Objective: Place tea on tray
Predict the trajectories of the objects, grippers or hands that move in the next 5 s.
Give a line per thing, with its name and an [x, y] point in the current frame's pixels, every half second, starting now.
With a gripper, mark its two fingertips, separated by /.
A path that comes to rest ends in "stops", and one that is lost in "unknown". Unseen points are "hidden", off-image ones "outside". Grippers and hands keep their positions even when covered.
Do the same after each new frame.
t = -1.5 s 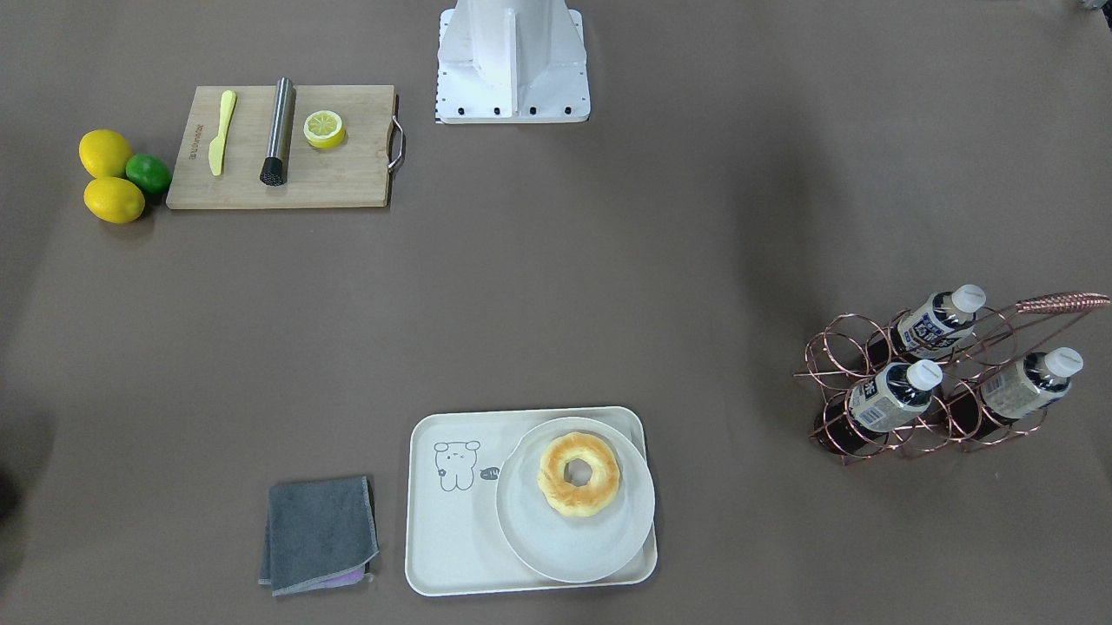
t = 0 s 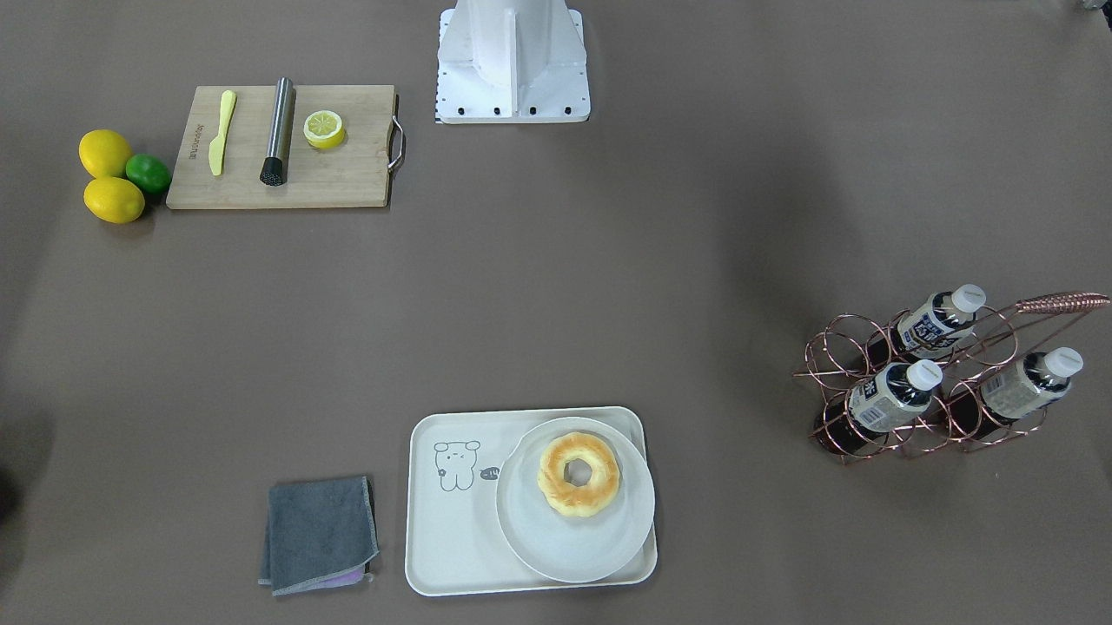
tea bottle with white cap: [917, 332] [917, 332] [917, 332] [917, 332] [917, 332] [917, 332] [917, 332] [917, 332] [915, 330] [936, 319] [968, 303]
robot's left gripper: outside outside/[1087, 219] outside/[1054, 199] [1079, 212]/[1000, 194] [1047, 205]/[968, 196] [1004, 248]/[928, 249] [995, 289]/[921, 289] [990, 302]/[923, 299] [974, 297]/[947, 295] [1019, 288]/[993, 285] [1048, 263]/[1020, 259]

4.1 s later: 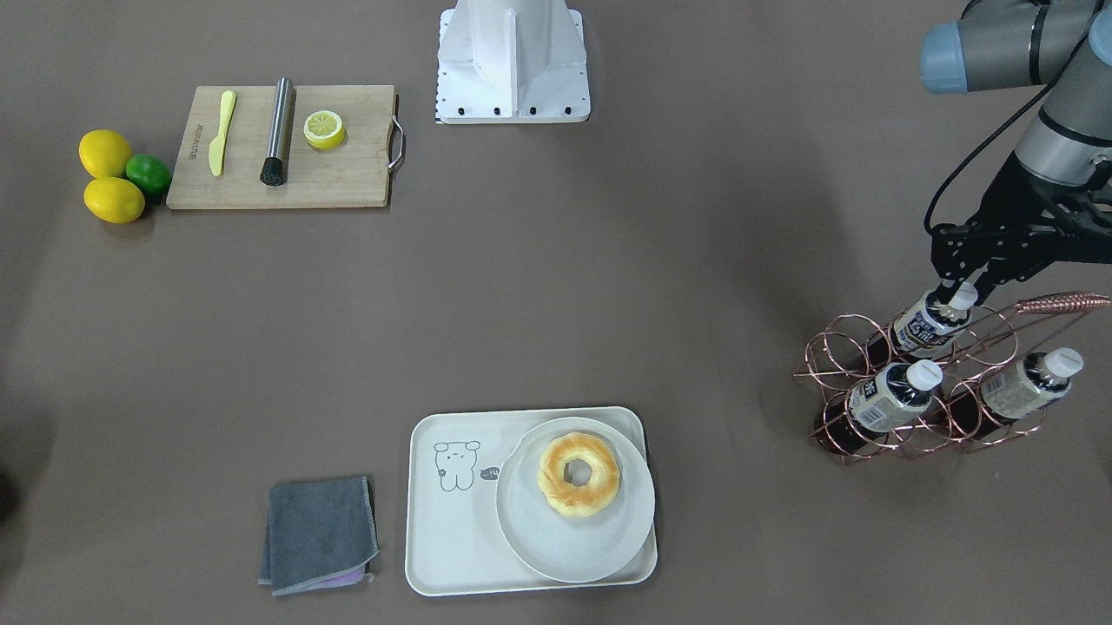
tea bottle with white cap: [914, 330] [946, 314] [977, 299] [970, 238] [957, 169] [869, 170] [779, 171] [699, 184] [626, 205] [553, 225] [526, 233]
robot's left gripper: [989, 295]/[963, 292] [1028, 284]/[1002, 281] [1062, 245]/[1033, 242] outside/[1083, 185] [1040, 110]/[1010, 107] [885, 100]/[858, 97] [766, 125]/[737, 125] [635, 155]/[607, 156] [562, 172]/[535, 174] [540, 182]/[515, 183] [539, 186]/[515, 187]

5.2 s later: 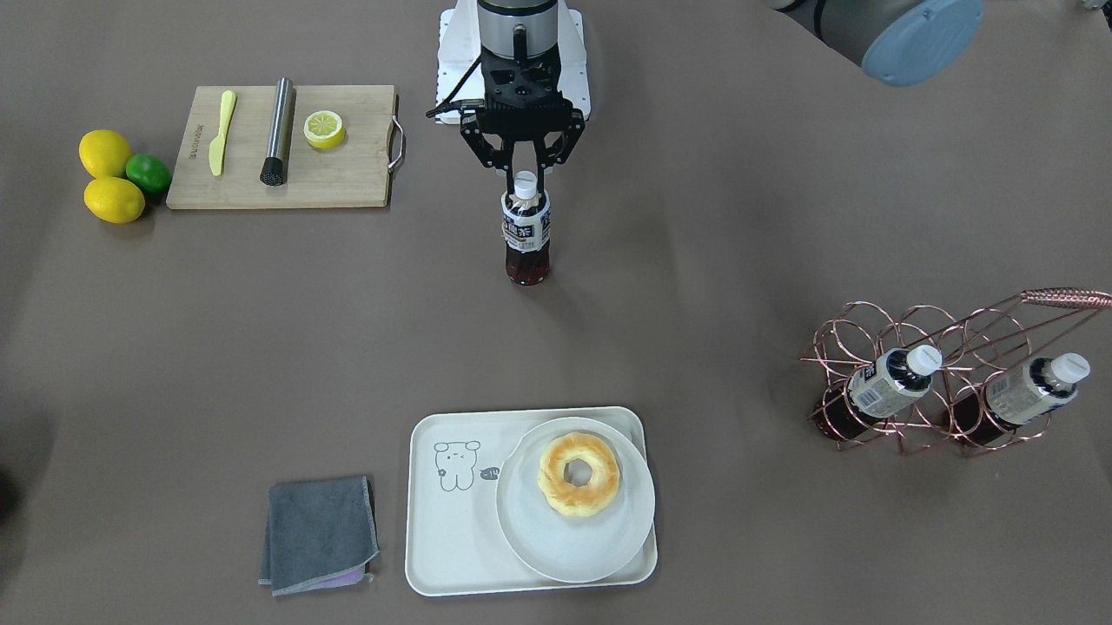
robot's left gripper: [541, 187]/[516, 188] [562, 184]/[500, 187] [596, 182]/[521, 179] [743, 208]/[664, 203] [876, 215]/[794, 217] [1029, 225]/[941, 235] outside outside outside outside outside
robot's right gripper: outside outside outside outside outside [166, 215]/[86, 224] [320, 189]/[246, 195] [437, 159]/[361, 158] [526, 155]/[451, 150] [560, 173]/[488, 168] [570, 185]/[503, 183]

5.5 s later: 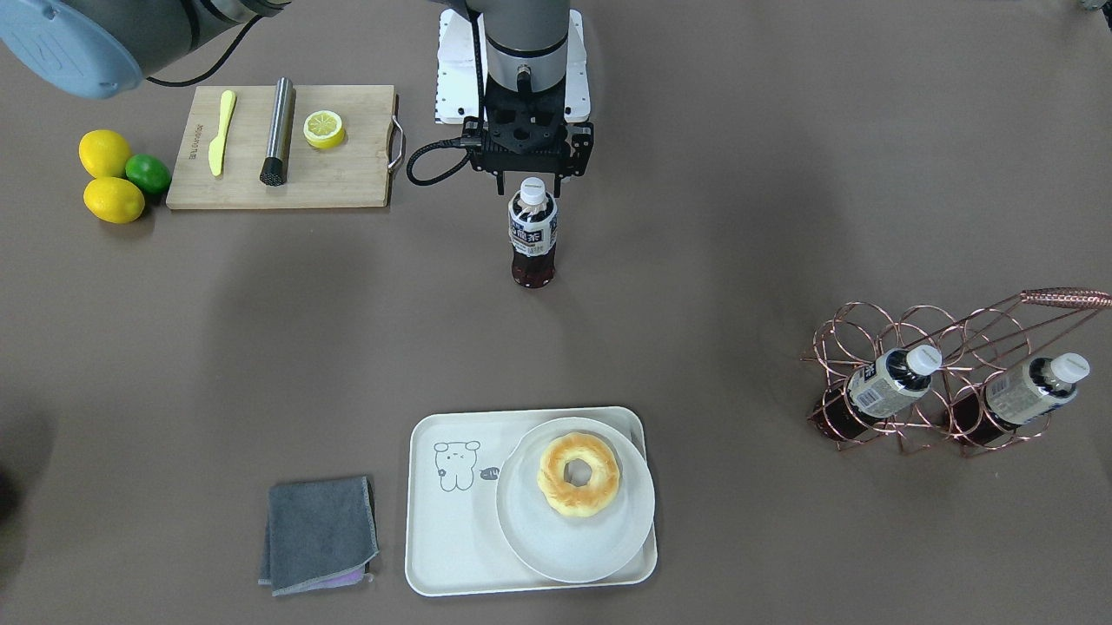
tea bottle with white cap: [532, 236] [528, 239] [494, 278] [457, 320] [419, 367] [426, 409] [434, 451] [439, 479] stops
robot's right gripper: [565, 185]/[511, 184] [550, 187]/[525, 186] [540, 200]/[515, 199] [469, 272]/[440, 270] [425, 383]/[392, 380] [430, 443]/[399, 441] [453, 441]/[423, 440] [460, 441]/[428, 440] [482, 438]/[398, 436] [449, 354]/[356, 352] [277, 283]/[186, 284]

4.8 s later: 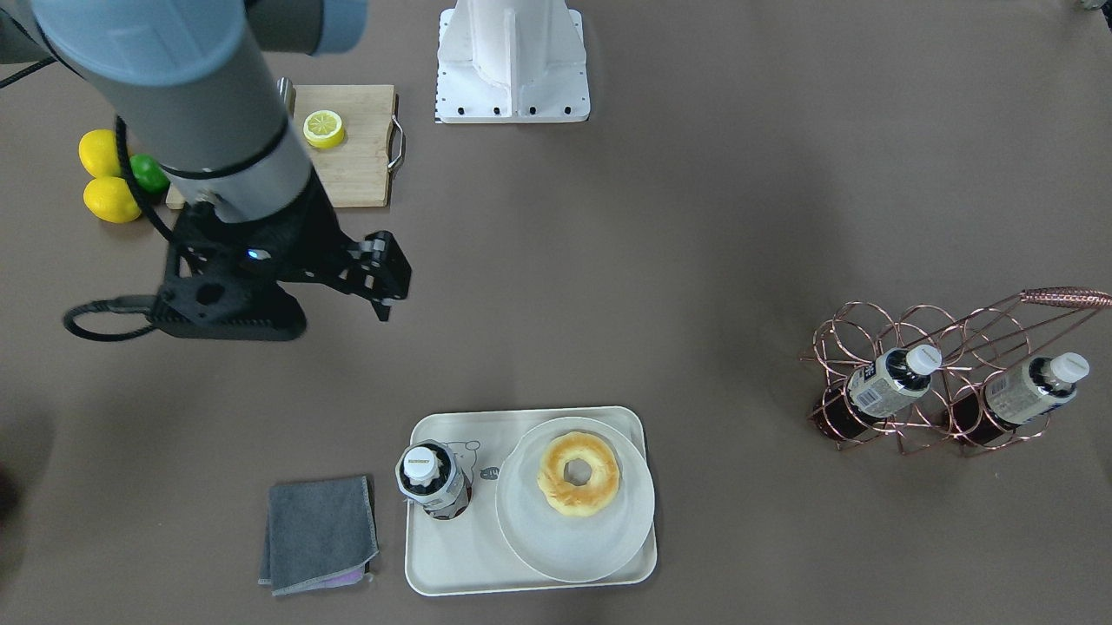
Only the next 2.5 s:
robot's right gripper: [349, 289]/[257, 289] [124, 289]/[27, 298] outside outside stops

